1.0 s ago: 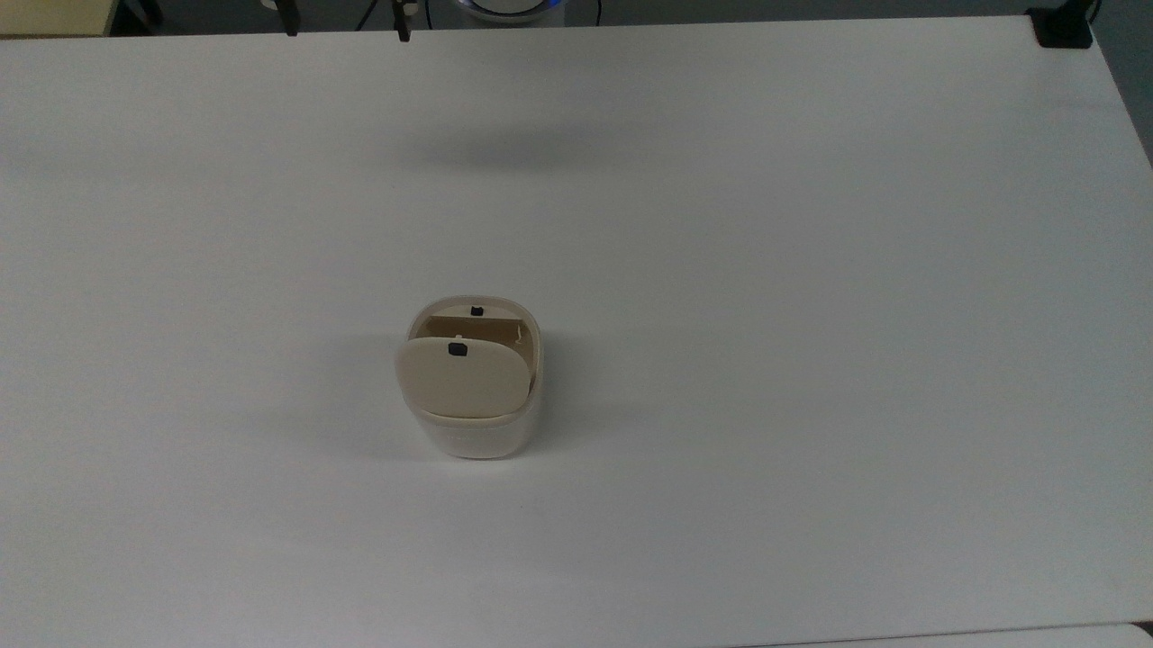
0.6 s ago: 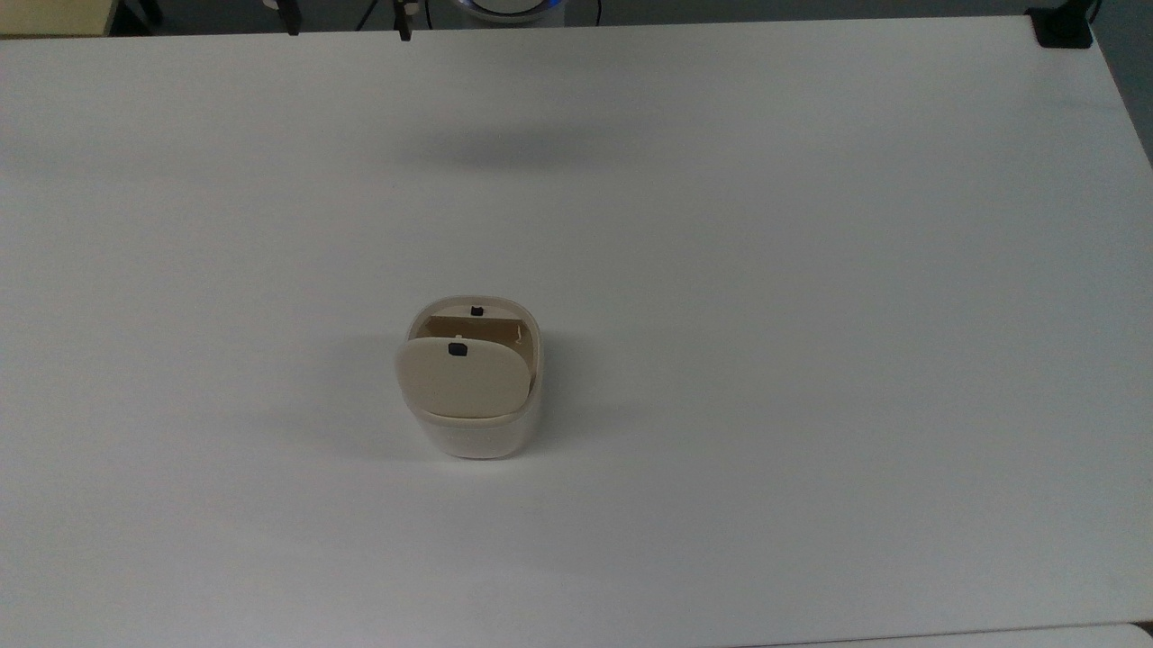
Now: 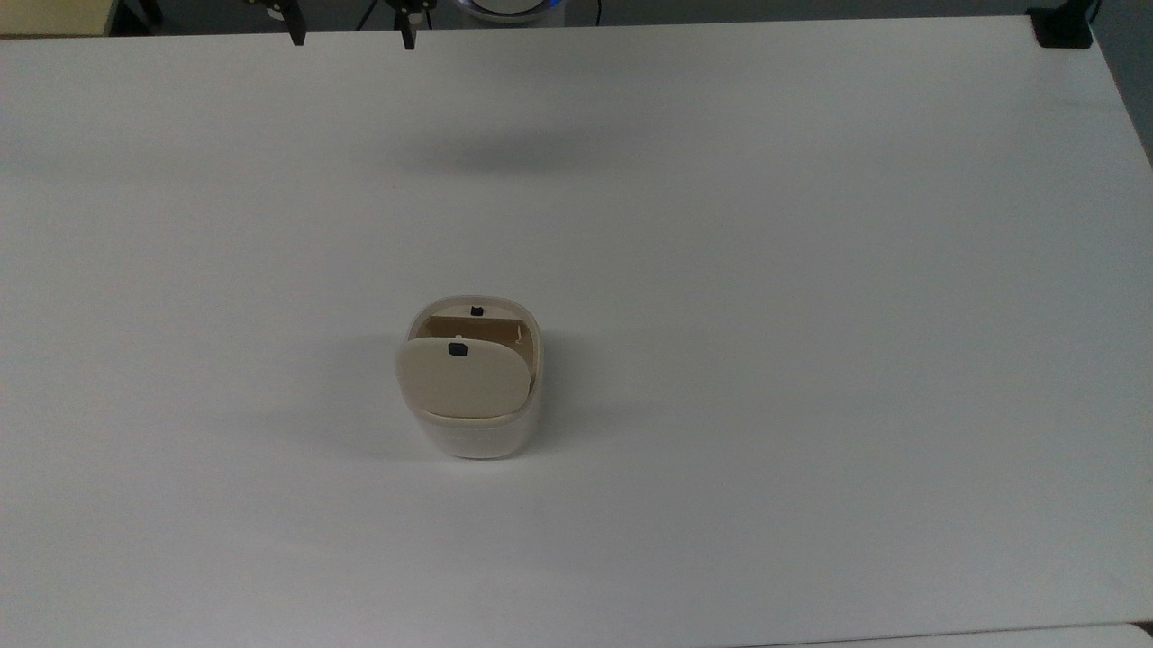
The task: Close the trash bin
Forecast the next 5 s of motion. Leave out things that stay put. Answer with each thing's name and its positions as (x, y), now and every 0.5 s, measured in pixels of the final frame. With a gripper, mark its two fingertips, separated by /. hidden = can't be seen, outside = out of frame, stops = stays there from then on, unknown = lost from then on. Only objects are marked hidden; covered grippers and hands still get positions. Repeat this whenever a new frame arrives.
beige trash bin lid: (463, 378) (463, 378) (463, 378) (463, 378) (463, 378) (463, 378) (464, 366) (469, 356) stops
gripper: (309, 41)/(409, 45) (338, 75)/(436, 76) (418, 228)/(471, 225) (416, 285)/(442, 284) (421, 389)/(444, 390) (437, 396)/(442, 397) (447, 358)/(449, 358) (457, 331)/(459, 331) (459, 329)/(461, 329) (417, 279)/(440, 279) (322, 92)/(416, 92)

